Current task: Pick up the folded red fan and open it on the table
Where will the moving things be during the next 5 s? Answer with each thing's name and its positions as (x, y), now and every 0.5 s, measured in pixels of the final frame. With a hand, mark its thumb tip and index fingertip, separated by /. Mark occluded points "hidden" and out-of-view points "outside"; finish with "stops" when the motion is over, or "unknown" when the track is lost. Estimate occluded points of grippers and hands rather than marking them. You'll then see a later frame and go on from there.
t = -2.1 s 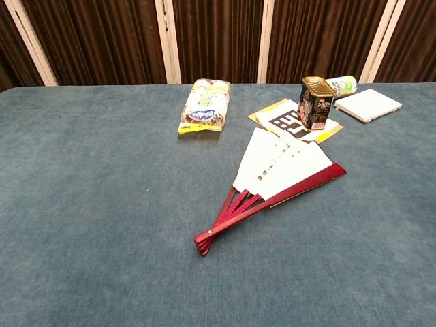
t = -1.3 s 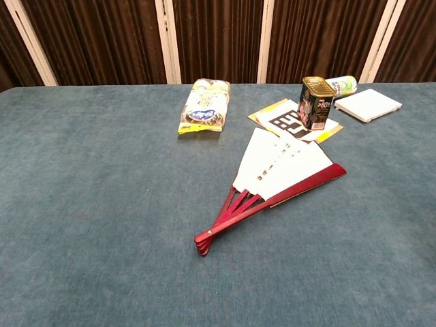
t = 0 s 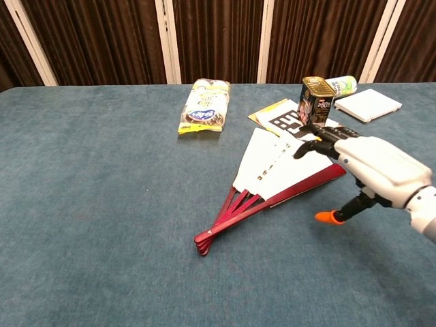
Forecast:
red and white folding fan: (274, 177) (274, 177) (274, 177) (274, 177) (272, 177) (271, 175) (270, 163) (273, 128) (272, 95) (267, 68) (267, 48)
left robot hand: outside outside outside outside outside outside outside outside outside (55, 61)/(64, 0) (88, 59)/(96, 13)
right robot hand: (317, 217)/(296, 157) (285, 223)/(272, 179) (271, 217)/(263, 178) (261, 214)/(257, 185) (253, 211)/(251, 193) (251, 203)/(250, 193) (256, 179)/(256, 171) (269, 121)/(270, 114) (265, 61)/(270, 51) (254, 19)/(259, 11) (253, 3)/(258, 0)

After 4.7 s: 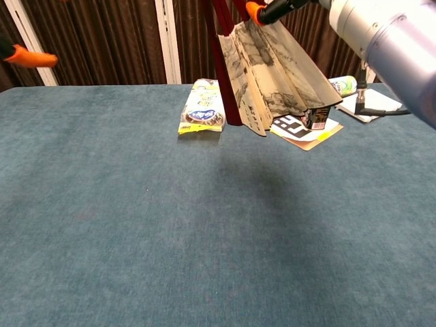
red and white folding fan: (266, 57) (267, 43) (250, 37) (234, 37) (233, 35) (234, 37) (233, 37) (233, 37) (229, 46) (219, 55) (238, 55)
left robot hand: (55, 61)/(64, 0) (109, 57)/(117, 21) (148, 60)/(153, 34) (170, 64)/(170, 36) (183, 80)/(180, 49) (186, 86)/(184, 63) (190, 87)/(189, 70) (194, 86)/(191, 73) (182, 77)/(182, 67) (141, 57)/(146, 50) (104, 31)/(111, 30)
right robot hand: (249, 5)/(254, 0) (256, 1)/(261, 0) outside outside outside outside outside outside outside (262, 0)/(266, 0) (300, 0)/(302, 0)

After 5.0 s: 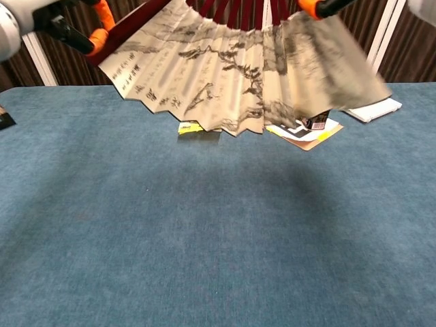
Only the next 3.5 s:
red and white folding fan: (238, 55) (285, 63) (297, 74) (307, 93) (307, 128) (319, 173) (319, 185) (319, 185)
left robot hand: (104, 31)/(111, 30) (86, 16)/(97, 28) (92, 29)/(102, 41) (95, 36)/(105, 48) (89, 31)/(100, 42) (79, 26)/(91, 38) (67, 42)/(78, 35) outside
right robot hand: (300, 0)/(302, 0) (345, 11)/(344, 0) (356, 25)/(357, 12) (368, 48)/(364, 20) (385, 100)/(353, 27) (408, 157)/(350, 80) (433, 170)/(370, 97) outside

